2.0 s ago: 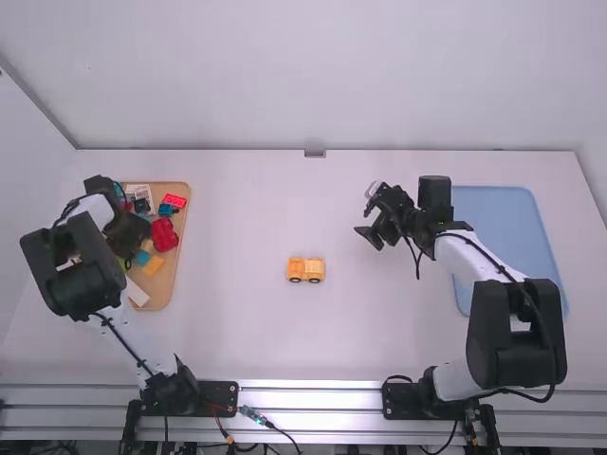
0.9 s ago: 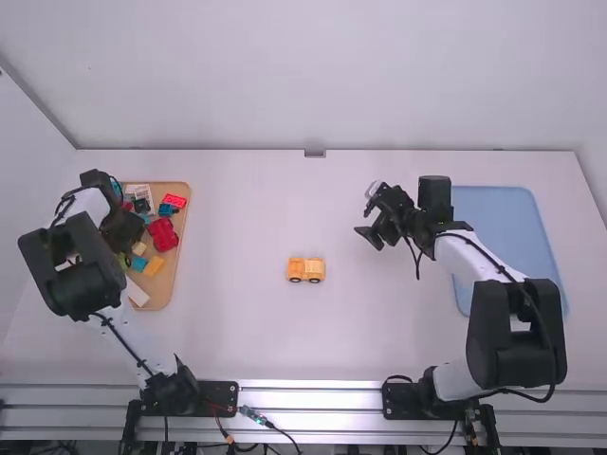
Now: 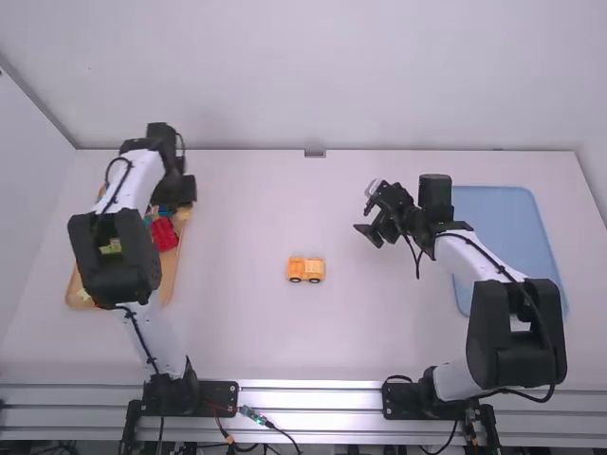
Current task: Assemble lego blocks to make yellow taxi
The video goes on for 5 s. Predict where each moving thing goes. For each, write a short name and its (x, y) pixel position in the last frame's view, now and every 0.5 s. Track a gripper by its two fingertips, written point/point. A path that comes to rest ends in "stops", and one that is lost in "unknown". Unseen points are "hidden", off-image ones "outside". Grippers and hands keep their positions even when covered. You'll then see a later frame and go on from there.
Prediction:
small pale yellow brick: (183, 212) (249, 228) (252, 259) (258, 269) stops
robot's left gripper: (178, 207)/(188, 206) (246, 222)/(253, 228) (254, 251)/(259, 258) (258, 265)/(258, 274) (261, 256)/(256, 290) (259, 229)/(254, 265) (244, 233)/(247, 271) (252, 244)/(253, 283) (257, 244)/(257, 282) stops
robot's right gripper: (356, 225)/(376, 194) (356, 219)/(377, 188) (356, 217)/(379, 189) (354, 226)/(377, 200) (341, 233)/(361, 204) (342, 234)/(361, 204) (339, 248)/(351, 213) (337, 249)/(348, 214) (319, 266)/(323, 228) (317, 273)/(320, 237) (311, 288)/(311, 252)

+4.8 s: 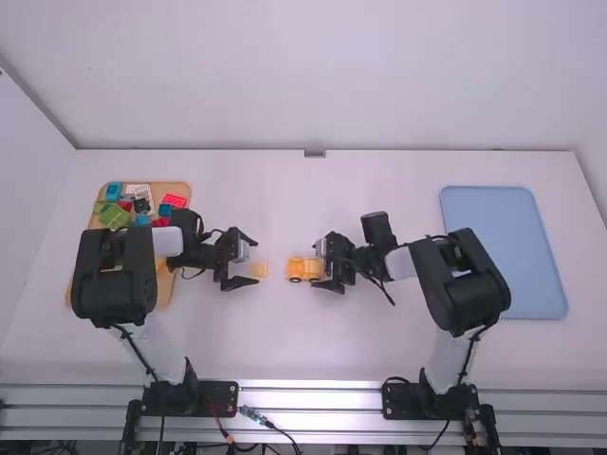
robot's right gripper: (312, 282)/(314, 246) (309, 292)/(308, 257) (306, 282)/(306, 254) (312, 284)/(314, 258) (310, 283)/(312, 259) (310, 281)/(312, 260) (310, 281)/(312, 259) (310, 281)/(312, 260) (309, 287)/(310, 255) (303, 288)/(305, 259) (303, 281)/(306, 261)

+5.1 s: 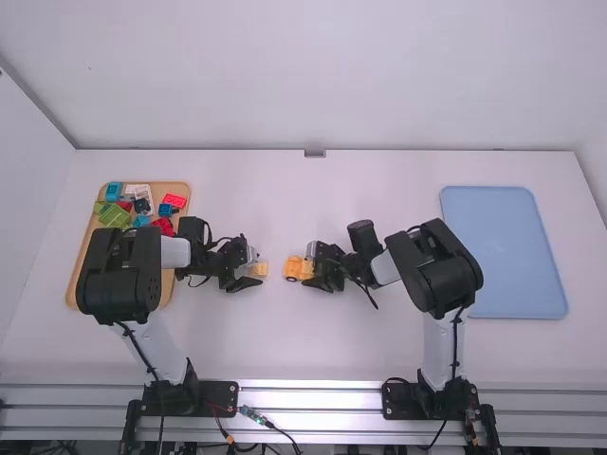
small pale yellow brick: (259, 269) (259, 269) (259, 269) (259, 269) (259, 269) (260, 268) (271, 264) (284, 260) (288, 264) (291, 268) (292, 267)
robot's left gripper: (259, 257)/(262, 282) (260, 257)/(263, 281) (260, 259)/(262, 279) (261, 262)/(262, 276) (259, 263)/(261, 276) (261, 263)/(262, 272) (263, 262)/(263, 270) (289, 259)/(289, 269) (292, 262)/(292, 271) stops

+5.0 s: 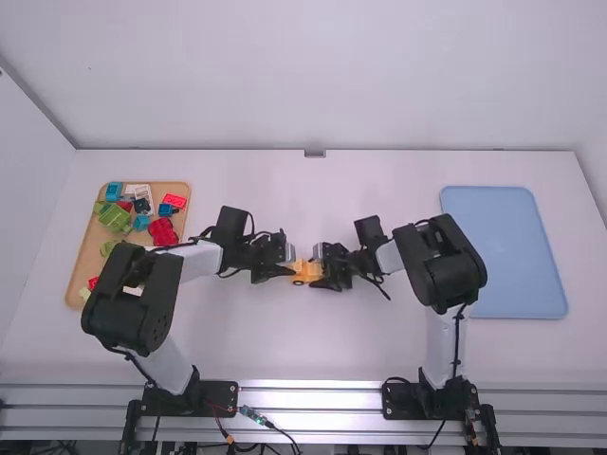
robot's left gripper: (294, 261)/(294, 270) (295, 265)/(295, 274) (296, 264)/(296, 273) (300, 265)/(300, 274) (300, 266)/(300, 275) (299, 267)/(300, 276) (300, 265)/(300, 278) (301, 251)/(301, 287) (298, 262)/(298, 262) (307, 265)/(307, 265) (309, 268)/(309, 268)

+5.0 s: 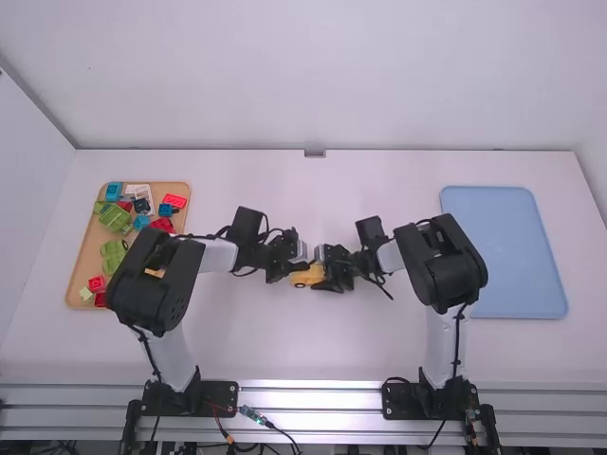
robot's left gripper: (309, 268)/(309, 268) (308, 269)/(308, 269) (308, 267)/(308, 267) (298, 232)/(298, 232) (240, 202)/(270, 220) (213, 212)/(249, 218) (125, 222)/(166, 212) (141, 253)/(180, 249) (151, 254)/(184, 254) (138, 261)/(168, 256) (147, 255)/(174, 253)
robot's right gripper: (311, 285)/(310, 264) (312, 283)/(311, 262) (311, 283)/(311, 262) (312, 281)/(312, 260) (313, 279)/(313, 259) (317, 282)/(320, 250) (337, 253)/(352, 220) (343, 224)/(370, 197) stops

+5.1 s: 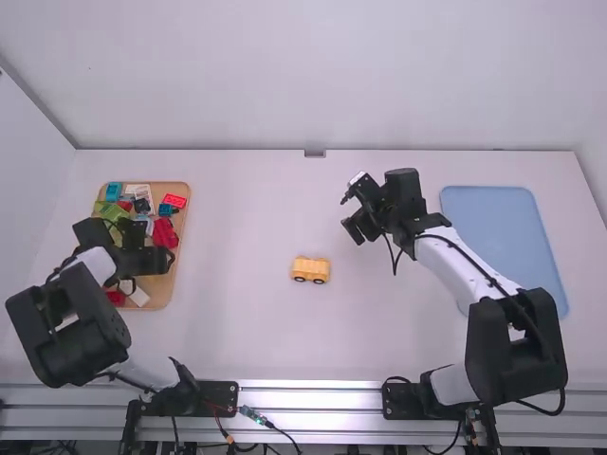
robot's left gripper: (149, 258)/(174, 256) (146, 260)/(171, 258) (144, 256)/(168, 255) (141, 256)/(170, 253) (141, 253)/(167, 251) (147, 264)/(168, 263) (148, 269)/(167, 268) (149, 270)/(168, 270) (149, 269)/(164, 269) stops

